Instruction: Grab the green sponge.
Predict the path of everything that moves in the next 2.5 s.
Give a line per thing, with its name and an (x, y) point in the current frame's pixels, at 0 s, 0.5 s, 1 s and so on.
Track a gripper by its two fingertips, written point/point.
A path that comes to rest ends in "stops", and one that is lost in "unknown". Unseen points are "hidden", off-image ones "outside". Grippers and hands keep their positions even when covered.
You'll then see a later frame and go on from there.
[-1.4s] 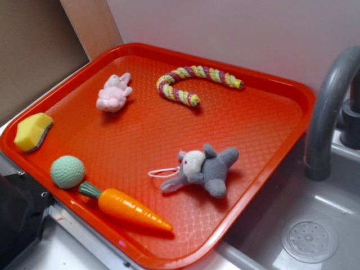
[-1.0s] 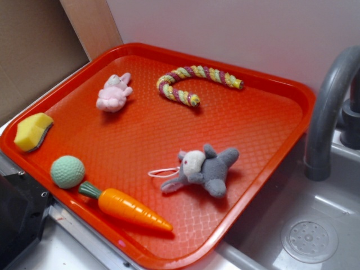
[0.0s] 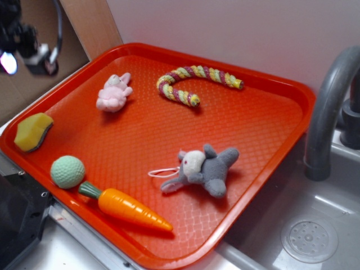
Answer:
yellow sponge with green scouring pad: (33, 132) (33, 132) (34, 127) (37, 116) (40, 104) (42, 94)
robot's right gripper: (12, 67)/(46, 69) (20, 105)/(47, 112) (27, 118)/(50, 129) (30, 121)/(50, 130) (42, 111)/(54, 118) (51, 69)/(60, 74)

